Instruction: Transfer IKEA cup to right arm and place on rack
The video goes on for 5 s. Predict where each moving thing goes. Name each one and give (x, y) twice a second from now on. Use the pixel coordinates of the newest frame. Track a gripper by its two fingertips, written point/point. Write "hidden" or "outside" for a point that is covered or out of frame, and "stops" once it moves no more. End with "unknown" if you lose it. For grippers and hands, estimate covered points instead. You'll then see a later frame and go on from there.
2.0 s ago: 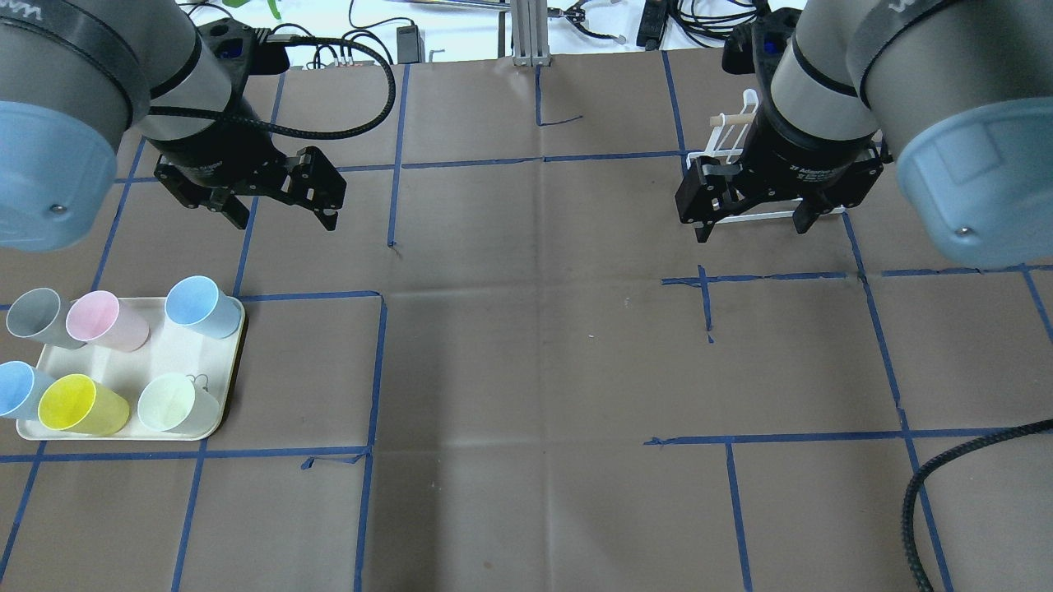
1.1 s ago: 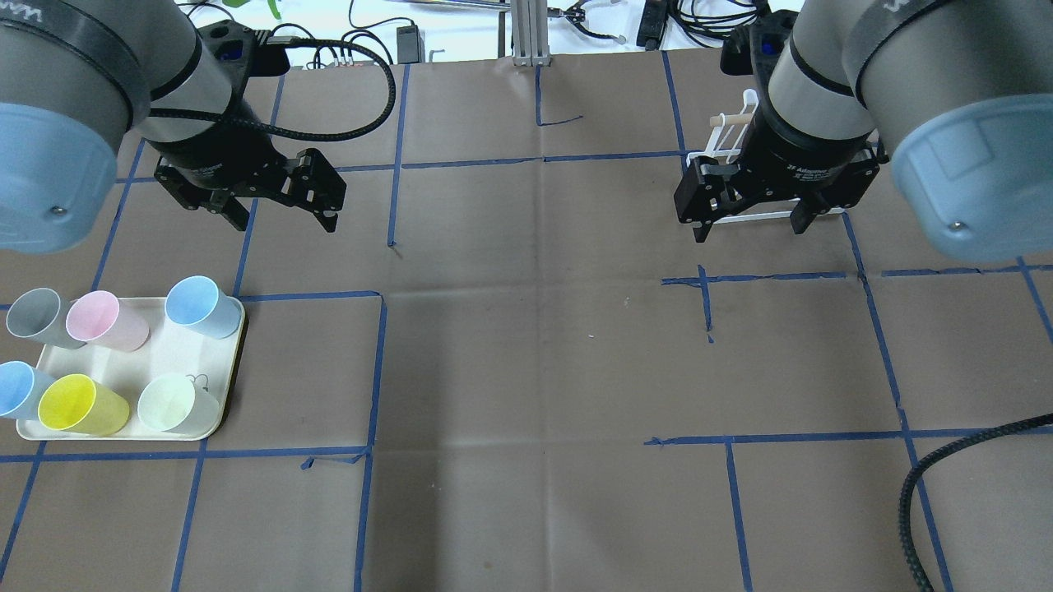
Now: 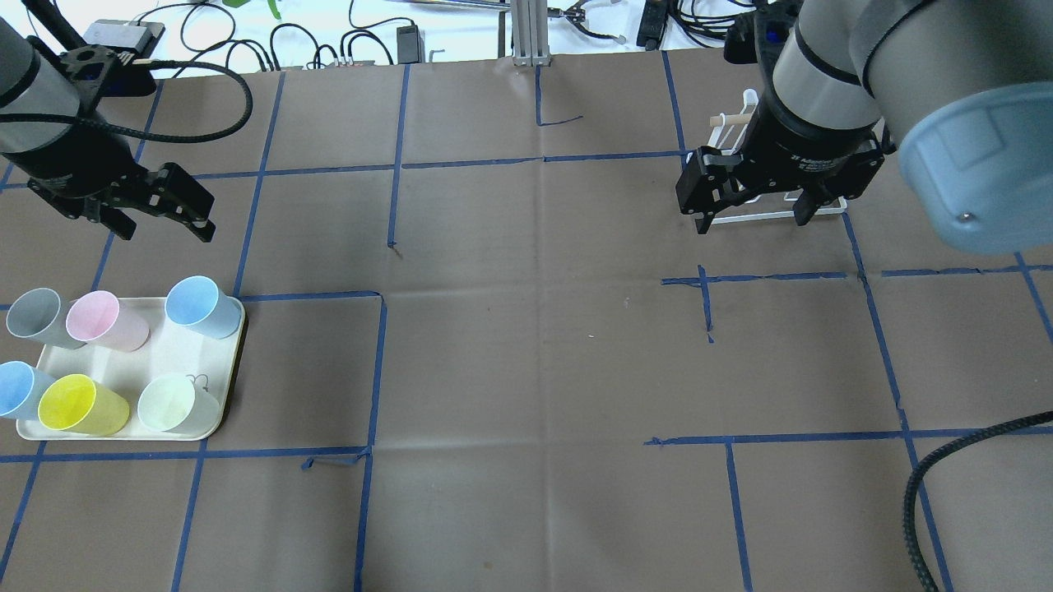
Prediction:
light blue cup: (202, 307) (202, 307) (202, 307) (202, 307) (202, 307) (202, 309) (197, 311) (173, 297) (154, 253) (143, 204) (222, 158)
robot's left gripper: (134, 234)/(208, 236) (110, 262)/(182, 259) (146, 292)/(212, 289) (181, 311)/(241, 308) (192, 314)/(250, 311) (198, 311)/(245, 310) (212, 316)/(218, 315) (195, 299)/(197, 299) (154, 245)/(155, 245) (153, 193)/(156, 192) (246, 150)/(247, 149)
robot's right gripper: (702, 226)/(792, 219) (701, 227)/(791, 221) (701, 227)/(790, 221) (701, 228)/(790, 221) (700, 227)/(789, 221) (700, 228)/(789, 222) (700, 227)/(789, 221) (697, 223)/(786, 218) (677, 190)/(763, 186) (635, 135)/(715, 139) (590, 100)/(658, 134)

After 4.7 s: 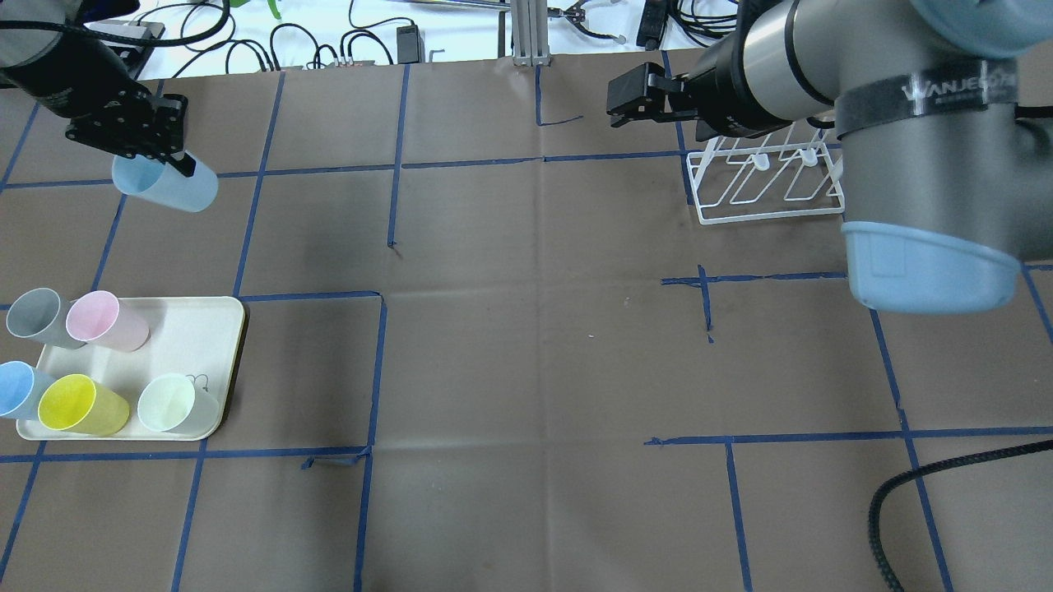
light blue cup: (164, 179) (271, 141) (387, 112) (459, 114) (497, 126) (517, 137) (530, 147) (541, 156) stops
robot's left gripper: (192, 169)/(194, 169) (289, 136)/(291, 136) (405, 116)/(407, 117) (501, 131)/(503, 132) (523, 141)/(524, 142) (551, 158)/(552, 159) (559, 170)/(560, 171) stops
robot's right gripper: (615, 116)/(691, 132) (582, 93)/(642, 141) (587, 82)/(625, 151) (598, 102)/(616, 176) (607, 127)/(617, 198) (627, 124)/(633, 193) (622, 102)/(624, 173) (605, 98)/(607, 167) (592, 106)/(599, 173) (575, 123)/(585, 188) (565, 127)/(575, 193)

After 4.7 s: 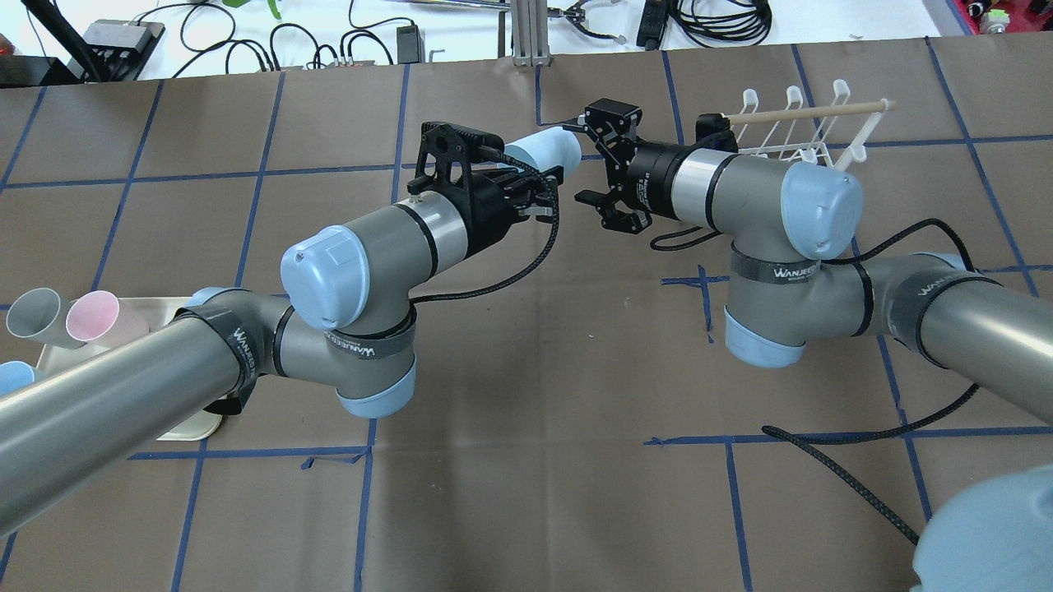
light blue cup: (541, 156) (541, 156) (541, 156) (541, 156) (541, 156) (541, 156) (541, 156) (541, 156) (544, 151) (562, 134) (629, 104)
robot's left gripper: (558, 172)/(560, 173) (558, 172)/(560, 172) (558, 172)/(560, 172) (558, 171)/(560, 172) (558, 169)/(560, 170) (558, 169)/(560, 170) (557, 168)/(559, 169) (538, 162)/(569, 170) (471, 149)/(530, 159) (402, 167)/(462, 165) (329, 197)/(396, 179)
robot's right gripper: (569, 127)/(579, 192) (560, 128)/(571, 193) (545, 128)/(558, 193) (542, 124)/(555, 189) (543, 123)/(556, 188) (541, 126)/(553, 182) (541, 129)/(550, 176) (542, 127)/(551, 175) (543, 125)/(553, 172) (563, 100)/(572, 149) (629, 63)/(644, 106)

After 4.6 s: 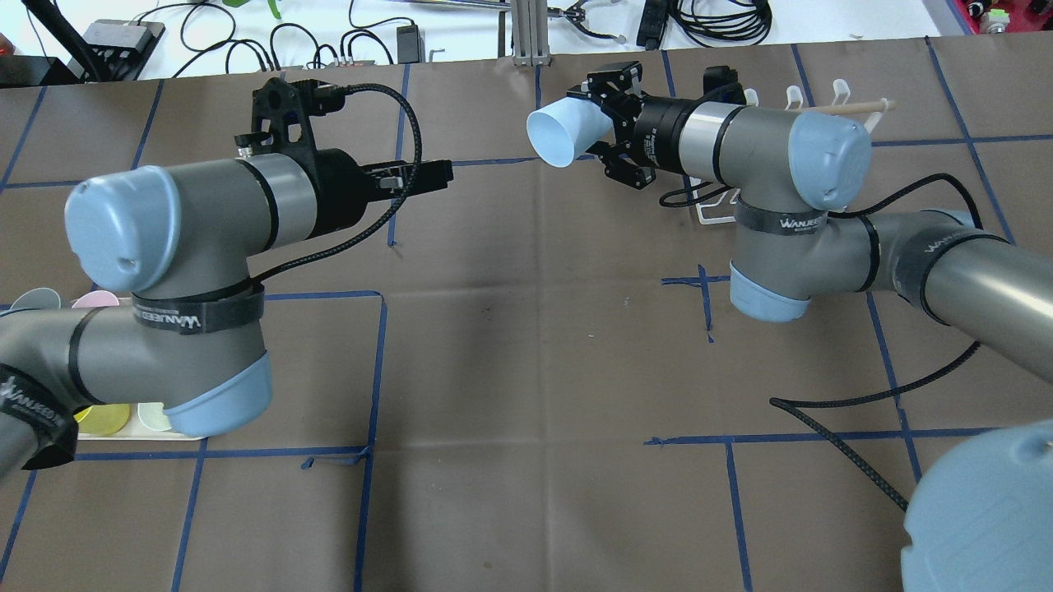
light blue cup: (569, 128) (642, 99) (715, 70) (779, 44) (781, 45) (783, 46) (776, 54) (766, 64) (757, 74) (748, 93) (736, 121)
robot's left gripper: (390, 174)/(451, 169) (318, 199)/(387, 180) (262, 195)/(344, 179) (257, 219)/(340, 208) (260, 234)/(341, 226) (223, 254)/(302, 256) (142, 277)/(218, 280) (101, 333)/(172, 333) (139, 371)/(205, 372) (160, 395)/(224, 394) (172, 413)/(232, 411)
robot's right gripper: (572, 94)/(581, 142) (646, 52)/(663, 93) (728, 25)/(765, 49) (766, 24)/(812, 37) (775, 21)/(823, 29) (765, 33)/(811, 40) (756, 39)/(801, 45) (747, 49)/(791, 54) (741, 59)/(784, 64) (734, 61)/(792, 69) (741, 36)/(804, 44)

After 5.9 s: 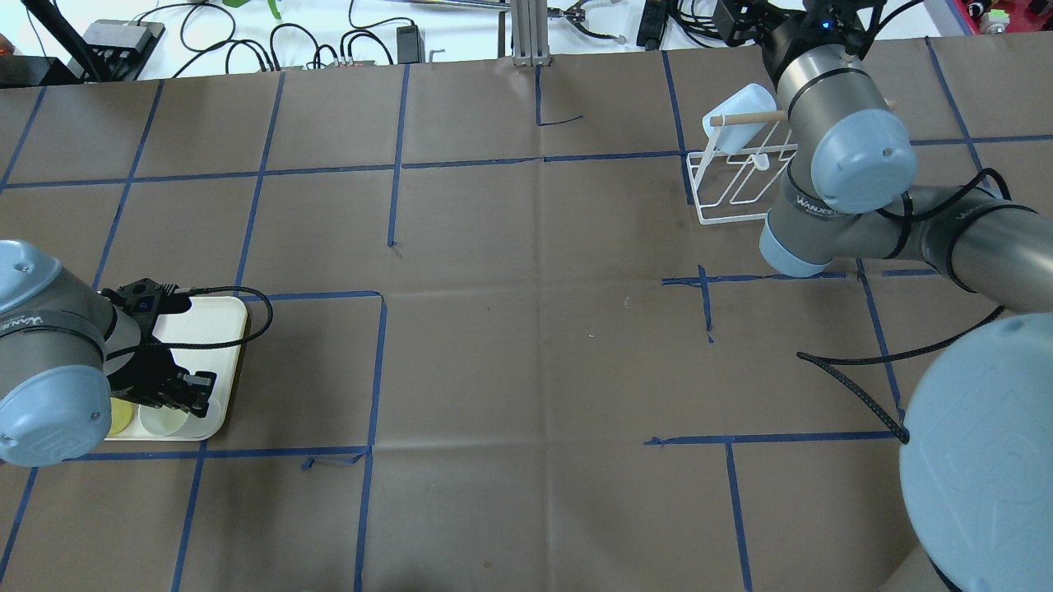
off-white cup: (174, 406) (145, 382) (113, 314) (81, 247) (168, 169) (276, 90) (365, 70) (436, 96) (483, 115) (506, 123) (518, 123)
robot's left gripper: (199, 411)/(206, 410) (172, 393)/(175, 393) (117, 325)/(119, 325) (93, 239)/(96, 239) (185, 150)/(187, 150) (286, 78)/(289, 78) (390, 59)/(392, 60) (448, 112)/(450, 113) (502, 136)/(504, 137) (526, 146)/(528, 147) (532, 142)/(534, 143)
robot's right gripper: outside outside outside outside/(676, 21) outside/(658, 40) outside/(648, 50) (618, 0)/(620, 76) (600, 52)/(599, 125) (596, 74)/(597, 144) (576, 75)/(582, 145) (562, 85)/(569, 154)

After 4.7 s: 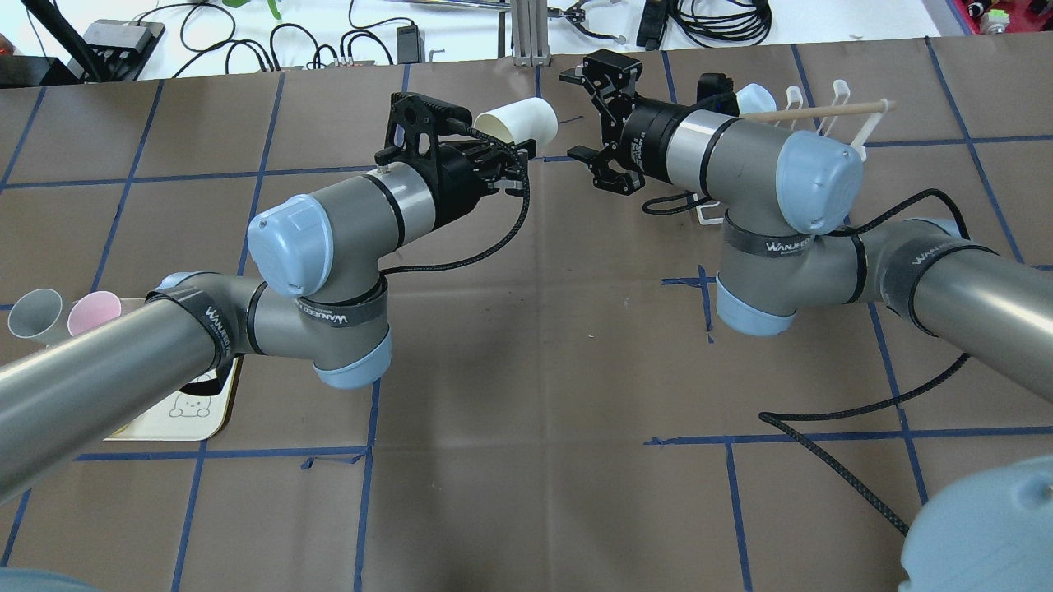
robot's left gripper: (531, 145)/(533, 146) (532, 141)/(534, 142) (532, 140)/(534, 141) (532, 140)/(534, 140) (532, 139)/(534, 140) (532, 139)/(534, 140) (531, 139)/(533, 140) (531, 139)/(533, 140) (530, 138)/(533, 138) (515, 130)/(543, 139) (474, 137)/(533, 154)
robot's right gripper: (566, 77)/(573, 147) (564, 94)/(572, 160) (561, 84)/(570, 152) (550, 86)/(560, 153) (535, 86)/(546, 153) (528, 85)/(540, 152) (521, 85)/(534, 151) (518, 87)/(531, 149) (515, 94)/(525, 141) stops

